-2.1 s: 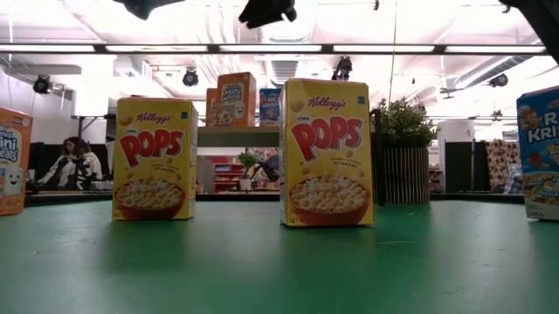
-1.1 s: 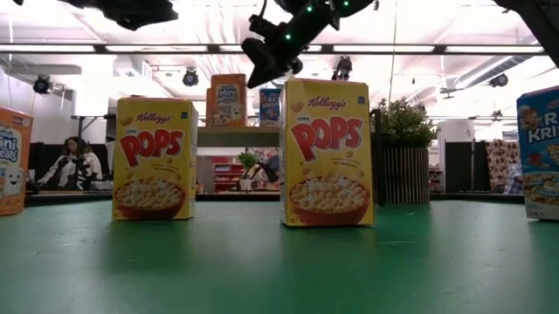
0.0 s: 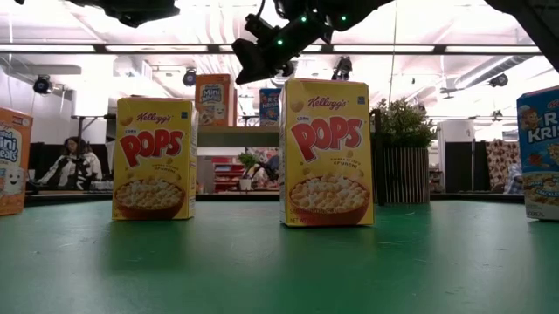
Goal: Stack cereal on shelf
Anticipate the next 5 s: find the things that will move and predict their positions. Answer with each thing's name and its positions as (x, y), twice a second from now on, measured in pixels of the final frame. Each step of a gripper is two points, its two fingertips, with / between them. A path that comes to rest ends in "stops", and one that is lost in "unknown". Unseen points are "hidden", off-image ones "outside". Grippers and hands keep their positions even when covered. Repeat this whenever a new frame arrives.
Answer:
robot's left gripper: (179, 11)/(173, 4) (179, 12)/(173, 5) (179, 14)/(173, 8) (179, 15)/(173, 8) (179, 15)/(173, 8) (184, 25)/(178, 17) (188, 11)/outside (166, 9)/outside (161, 66)/(144, 37) (173, 102)/(156, 93) (164, 121)/(144, 113)
robot's right gripper: (238, 82)/(238, 82) (224, 74)/(224, 75) (221, 82)/(221, 82) (222, 84)/(222, 84) (225, 82)/(225, 82) (257, 63)/(257, 63) (298, 54)/(298, 54) (321, 42)/(321, 42) (323, 38)/(323, 38) (325, 31)/(325, 31) (325, 32)/(325, 33)

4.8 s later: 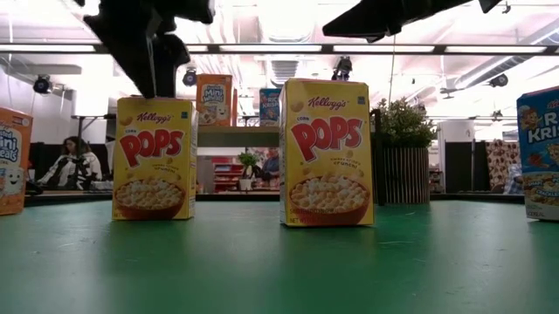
yellow Corn Pops cereal box: (155, 159) (155, 159) (158, 152) (181, 114) (236, 71) (293, 45) (303, 64) (301, 79) (297, 93) stops
robot's left gripper: (168, 109)/(149, 98) (165, 118)/(148, 111) (162, 117)/(150, 113) (182, 81)/(171, 73) (240, 11)/(232, 3) (284, 16)/(287, 12) (286, 44)/(291, 42) (289, 59)/(293, 58) (292, 68)/(298, 67) (292, 60)/(297, 58) (285, 36)/(288, 32)
robot's right gripper: (325, 31)/(325, 31) (325, 32)/(325, 32) (326, 35)/(326, 35) (338, 15)/(338, 16) outside outside outside outside outside outside (377, 5)/(377, 5)

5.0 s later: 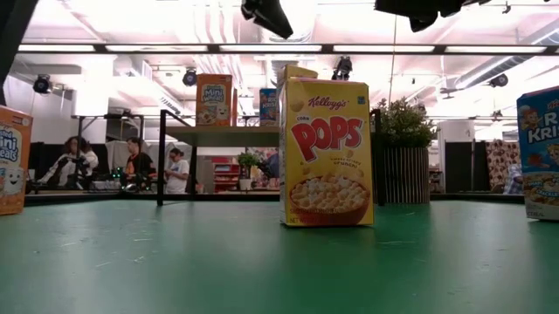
robot's left gripper: (285, 36)/(288, 32) (255, 35)/(258, 31) (222, 26)/(225, 19) (218, 33)/(221, 26) stops
robot's right gripper: (377, 5)/(377, 5) (361, 12)/(361, 12) (343, 12)/(343, 13) (307, 37)/(307, 37) (299, 63)/(299, 63) (300, 65)/(298, 71) (302, 70)/(297, 78) (300, 74)/(297, 79) (306, 78)/(305, 82) (317, 84)/(317, 87) (315, 92)/(315, 95)

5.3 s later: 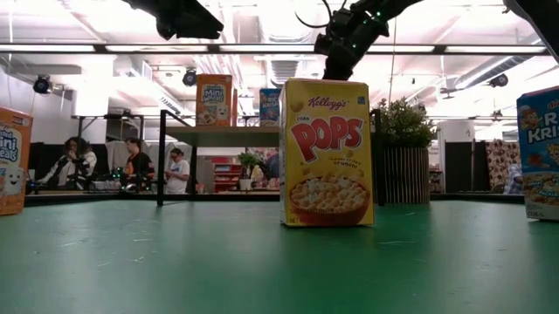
robot's left gripper: (218, 35)/(221, 28) (218, 35)/(221, 28) (218, 35)/(221, 28) (218, 35)/(221, 28) (216, 30)/(219, 22) (208, 12)/outside outside outside (217, 1)/outside outside outside
robot's right gripper: (315, 93)/(315, 96) (317, 96)/(317, 97) (317, 96)/(317, 98) (317, 96)/(317, 98) (316, 76)/(317, 81) (320, 31)/(319, 41) (337, 13)/(331, 26) (348, 21)/(339, 34) (337, 24)/(325, 43) (331, 92)/(316, 107) (325, 94)/(317, 106)

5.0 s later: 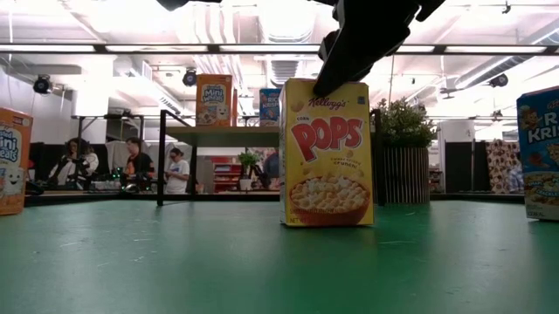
yellow Corn Pops cereal box: (327, 153) (325, 142) (320, 104) (311, 47) (316, 67) (320, 87) (322, 96) stops
robot's left gripper: outside outside outside outside outside outside outside outside outside outside (179, 39)/(184, 27)
robot's right gripper: (325, 94)/(317, 106) (324, 95)/(317, 104) (320, 43)/(315, 56) (306, 15)/(303, 22) (312, 47)/(310, 52) (320, 68)/(319, 71) (316, 81)/(315, 84) (316, 80)/(315, 85) (316, 74)/(316, 80) (313, 38)/(314, 47) (319, 9)/(312, 25)

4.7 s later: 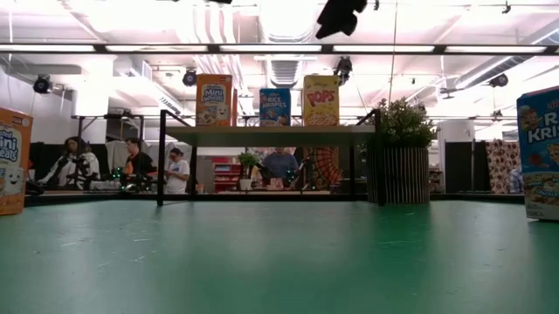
orange Mini-Wheats cereal box: (4, 160) (4, 160) (4, 160) (4, 160) (4, 160) (4, 160) (4, 160) (7, 158) (14, 153) (19, 153) (23, 154)
robot's left gripper: outside (129, 48)/(135, 36) (41, 67)/(61, 59) outside/(4, 97) outside outside outside/(1, 104) outside outside (112, 42)/(116, 32) (40, 78)/(63, 73)
robot's right gripper: (318, 24)/(316, 36) (319, 18)/(311, 33) (324, 43)/(312, 57) (328, 46)/(315, 61) (332, 33)/(316, 51) (333, 31)/(317, 50) (332, 31)/(317, 50) (338, 46)/(322, 64) (338, 47)/(322, 65) (339, 48)/(323, 66) (342, 53)/(327, 71)

